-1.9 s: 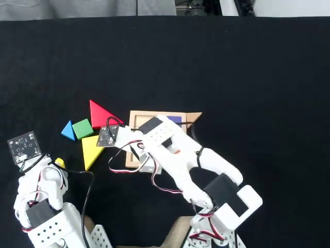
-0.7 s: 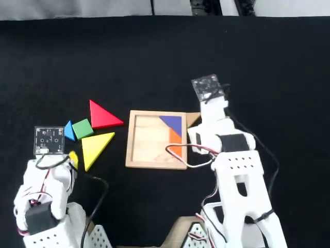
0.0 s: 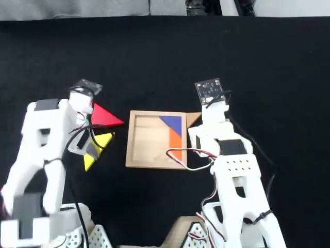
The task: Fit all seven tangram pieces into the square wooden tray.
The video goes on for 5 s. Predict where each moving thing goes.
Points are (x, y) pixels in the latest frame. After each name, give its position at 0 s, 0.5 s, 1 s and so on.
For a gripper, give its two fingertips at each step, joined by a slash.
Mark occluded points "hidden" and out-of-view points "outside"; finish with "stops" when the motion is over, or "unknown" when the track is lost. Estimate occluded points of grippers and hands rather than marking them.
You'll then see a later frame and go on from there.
yellow large triangle: (95, 148) (95, 148) (95, 148) (97, 149) (98, 149) (98, 149) (98, 149) (100, 148) (118, 148) (136, 148) (150, 148)
green square: (82, 129) hidden hidden hidden hidden hidden hidden hidden hidden hidden (81, 122)
left gripper: (96, 158)/(80, 139) (99, 152)/(82, 137) (105, 152)/(85, 137) (105, 157)/(87, 139) (106, 160)/(89, 139) (106, 158)/(89, 139) (105, 157)/(88, 138) (106, 155)/(92, 137) (120, 156)/(112, 136) (134, 156)/(133, 135) (146, 157)/(150, 135)
right gripper: (205, 138)/(214, 136) (205, 138)/(214, 136) (205, 138)/(214, 136) (205, 138)/(214, 136) (205, 138)/(214, 136) (205, 138)/(214, 136) (205, 138)/(214, 136) (208, 138)/(217, 136) (222, 136)/(231, 136) (235, 134)/(244, 135) (246, 133)/(255, 135)

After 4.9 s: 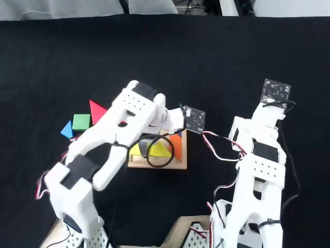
yellow large triangle: (150, 148) (152, 150) (154, 152) (156, 154) stops
red large triangle: (103, 117) (103, 117) (103, 117) (103, 117) (103, 117) (103, 117) (103, 117) (103, 117) (104, 121) (106, 132) (107, 138)
green square: (81, 122) (81, 122) (81, 122) (81, 122) (81, 122) (81, 122) (81, 122) (81, 122) (77, 123) (71, 128) (68, 131)
blue small triangle: (68, 131) (68, 131) (68, 131) (68, 131) (68, 131) (68, 131) (68, 131) (68, 131) (66, 130) (61, 135) (58, 139)
left gripper: (145, 157)/(150, 134) (149, 158)/(152, 136) (152, 159)/(154, 138) (156, 161)/(157, 140) (130, 132)/(123, 117) (104, 103)/(89, 94) (104, 96)/(89, 92) (111, 95)/(98, 96) (99, 110)/(90, 105) (97, 121)/(88, 113) (100, 131)/(92, 122)
right gripper: (246, 133)/(255, 135) (246, 133)/(255, 135) (246, 133)/(255, 135) (246, 133)/(255, 135) (243, 133)/(252, 134) (240, 132)/(249, 134) (239, 133)/(247, 135) stops

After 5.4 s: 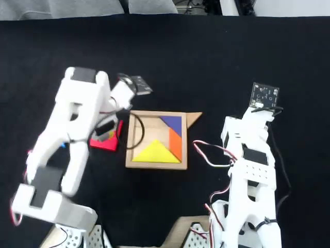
yellow large triangle: (156, 154) (156, 154) (156, 154) (156, 154) (156, 154) (156, 154) (156, 154) (156, 154) (158, 153) (162, 152) (163, 151)
red large triangle: (107, 138) (107, 138) (107, 138) (108, 138) (111, 140) stops
square wooden tray: (157, 139) (157, 139) (157, 139) (157, 139) (157, 139) (157, 139) (157, 139) (157, 139) (158, 139) (163, 138) (165, 138)
purple triangle: (174, 123) (174, 123) (174, 123) (174, 123) (174, 123) (174, 123) (174, 123) (174, 123) (176, 123) (180, 122) (182, 122)
orange parallelogram: (175, 144) (175, 144) (175, 144) (175, 144) (175, 144) (175, 144) (175, 144) (175, 144) (177, 144) (181, 143) (182, 143)
tan small triangle: (192, 118) (192, 118) (192, 118) (192, 118) (192, 118) (192, 118) (192, 118) (192, 118) (194, 118) (198, 117) (200, 118)
left gripper: (108, 138)/(102, 129) (112, 144)/(103, 130) (117, 150)/(104, 132) (120, 155)/(105, 132) (120, 159)/(106, 134) (119, 159)/(107, 135) (125, 156)/(109, 134) (126, 153)/(110, 134) (122, 154)/(110, 134) (129, 151)/(109, 133) (131, 151)/(109, 133)
right gripper: (238, 134)/(246, 136) (235, 134)/(243, 135) (232, 134)/(241, 135) stops

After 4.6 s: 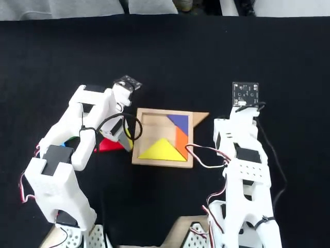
red large triangle: (113, 139) (113, 139) (111, 140) (108, 141) (109, 140) (112, 135) (116, 126) (121, 117) stops
left gripper: (130, 151)/(109, 133) (131, 151)/(109, 133) (127, 145)/(108, 132) (121, 147)/(106, 133) (113, 157)/(106, 133) (109, 156)/(107, 130) (109, 145)/(109, 124) (110, 135)/(111, 118) (120, 123)/(111, 115) (133, 111)/(110, 114) (137, 106)/(109, 113)

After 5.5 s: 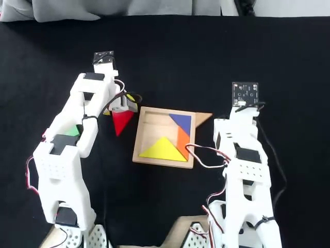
red large triangle: (120, 116) (118, 116) (113, 127) (112, 130) stops
left gripper: (136, 105)/(107, 113) (134, 106)/(106, 114) (130, 109)/(104, 114) (124, 115)/(104, 113) (118, 125)/(104, 116) (116, 140)/(105, 125) (121, 147)/(106, 127) stops

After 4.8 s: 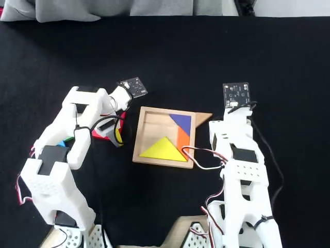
left gripper: (120, 146)/(107, 125) (120, 146)/(107, 125) (121, 133)/(107, 115) (120, 136)/(107, 117) (120, 140)/(107, 119) (119, 142)/(107, 121) (119, 142)/(108, 121) (118, 145)/(108, 121) (115, 148)/(109, 122) (119, 148)/(110, 122) (123, 148)/(110, 123)

